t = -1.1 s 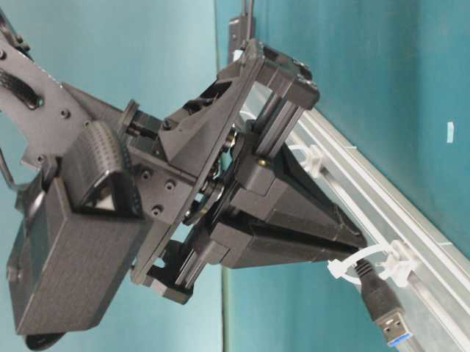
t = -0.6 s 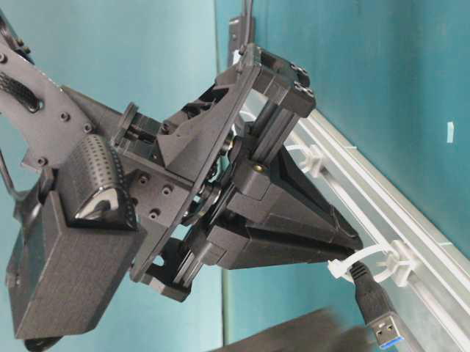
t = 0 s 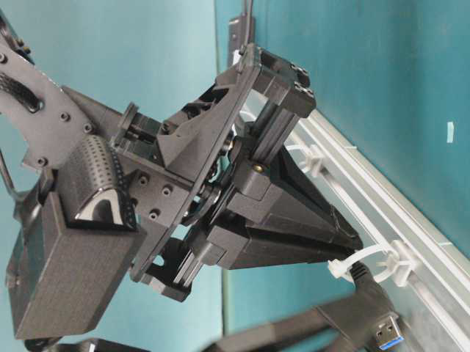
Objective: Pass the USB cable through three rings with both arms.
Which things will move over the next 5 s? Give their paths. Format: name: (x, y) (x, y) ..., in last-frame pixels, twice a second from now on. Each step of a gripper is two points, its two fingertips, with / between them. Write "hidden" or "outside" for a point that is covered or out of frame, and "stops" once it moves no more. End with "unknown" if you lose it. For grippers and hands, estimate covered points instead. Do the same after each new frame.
black USB cable: (308, 191) (308, 191) (309, 191) (310, 192) (309, 192) (304, 188) (298, 180) (295, 176) (300, 176) (305, 177) (305, 177)
left gripper: (361, 244)/(352, 254) (361, 244)/(352, 254) (364, 243)/(355, 253) (362, 245)/(351, 257) (344, 229)/(313, 258) (284, 202)/(240, 232) (216, 173)/(183, 189) (196, 174)/(166, 183) (199, 170)/(170, 179) (200, 167)/(172, 176) (160, 169)/(136, 175)
right gripper: (369, 295)/(386, 301) (364, 282)/(383, 294) (375, 279)/(384, 291) (381, 284)/(390, 293) (386, 287)/(394, 297) outside outside outside outside outside outside

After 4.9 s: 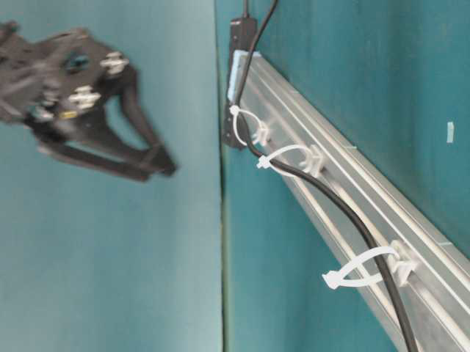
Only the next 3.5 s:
left gripper: (173, 169)/(147, 177) (83, 166)/(70, 161) (7, 134)/(1, 147) outside outside outside outside outside

